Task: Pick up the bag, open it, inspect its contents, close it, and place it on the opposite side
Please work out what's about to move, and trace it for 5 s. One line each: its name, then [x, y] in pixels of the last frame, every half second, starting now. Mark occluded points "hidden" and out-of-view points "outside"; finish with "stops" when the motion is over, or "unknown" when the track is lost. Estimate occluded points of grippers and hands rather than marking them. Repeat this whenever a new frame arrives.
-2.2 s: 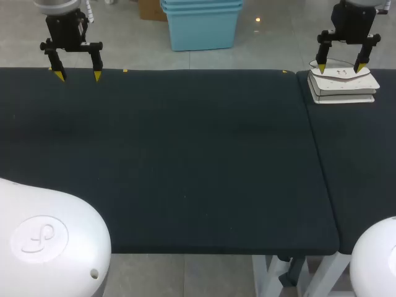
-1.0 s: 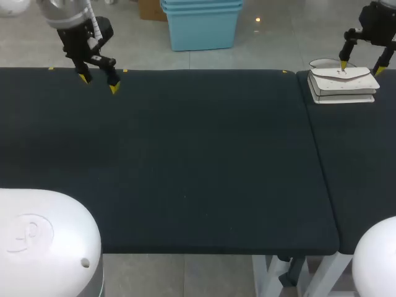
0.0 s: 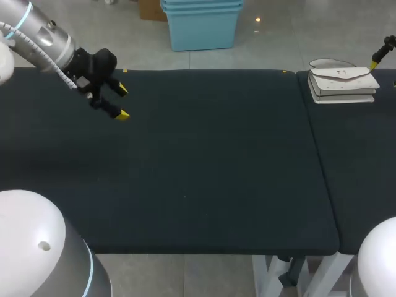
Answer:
white handbag: [343, 84] [343, 84] [343, 84] [343, 84] [343, 84] [341, 85] [340, 85] [335, 87] [322, 93] [306, 99] [293, 106]
robot's left gripper: [123, 103] [130, 105] stops
robot's right gripper: [386, 76] [387, 77] [386, 79] [380, 78] [375, 80] [371, 81] [372, 82] [366, 84] [353, 90] [336, 95] [324, 102]

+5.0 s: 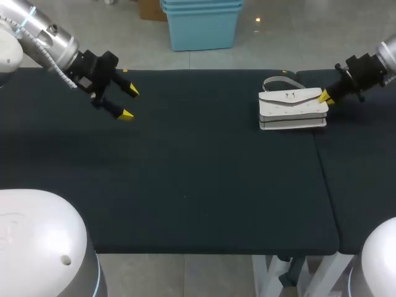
white handbag: [293, 106] [282, 110] [252, 126] [228, 132] [212, 139] [205, 140] [200, 140] stops
robot's left gripper: [131, 103] [131, 103] [131, 103] [131, 103] [131, 103] [131, 103] [131, 103] [131, 103] [132, 103] [138, 101] [139, 99]
robot's right gripper: [324, 102] [313, 105] [285, 124] [262, 133] [245, 141] [237, 140] [233, 140] [241, 136] [260, 110] [256, 108] [245, 109]

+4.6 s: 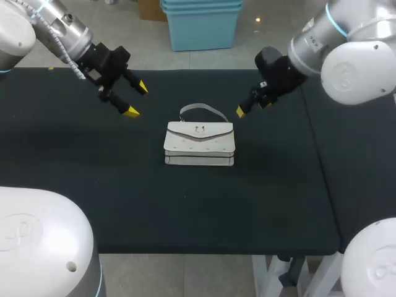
robot's left gripper: [138, 100] [139, 99] [138, 99] [139, 99] [142, 96] [147, 96] [157, 92] [164, 103] [167, 105] stops
robot's right gripper: [253, 108] [243, 109] [235, 114] [233, 121] [238, 128] [230, 128] [233, 141] [227, 141] [223, 143] [220, 145] [220, 149]

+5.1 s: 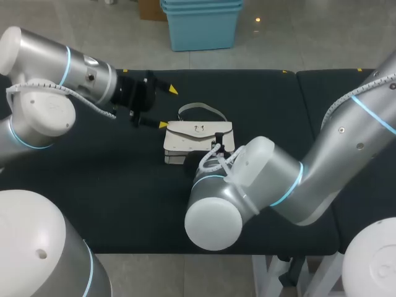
robot's left gripper: [168, 107] [169, 108] [173, 121] [179, 128] [185, 130] [187, 124] [184, 106] [188, 109] [190, 115] [195, 114] [196, 115]

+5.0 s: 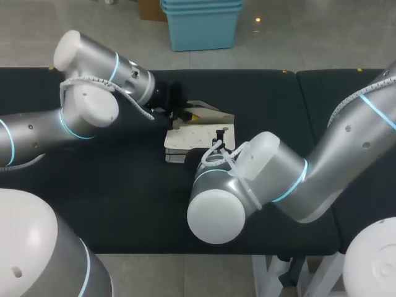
white handbag: [199, 135] [198, 128] [198, 121] [200, 113] [202, 106] [203, 104] [203, 105] [203, 107] [203, 108] stops
robot's left gripper: [196, 115] [195, 111] [194, 90] [193, 86] [197, 73] [197, 72] [195, 75] [195, 75] [196, 77] [195, 78] [195, 81]
robot's right gripper: [220, 148] [220, 144] [221, 132] [229, 115] [225, 97] [222, 93] [222, 95] [223, 103] [225, 96] [222, 101] [223, 104]

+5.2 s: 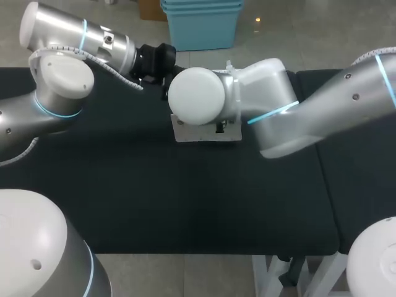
white handbag: [205, 110] [206, 110] [207, 111] [207, 111] [207, 111] [207, 111] [205, 111] [202, 113] [202, 119] [202, 130] [202, 134]
robot's left gripper: [195, 81] [196, 82] [195, 82] [195, 82] [195, 82] [195, 82] [195, 80] [194, 81] [197, 90] [198, 105] [198, 110]
robot's right gripper: [222, 104] [225, 112] [227, 114] [225, 114] [225, 114] [225, 112] [226, 96] [232, 93] [233, 109] [230, 128] [227, 139]

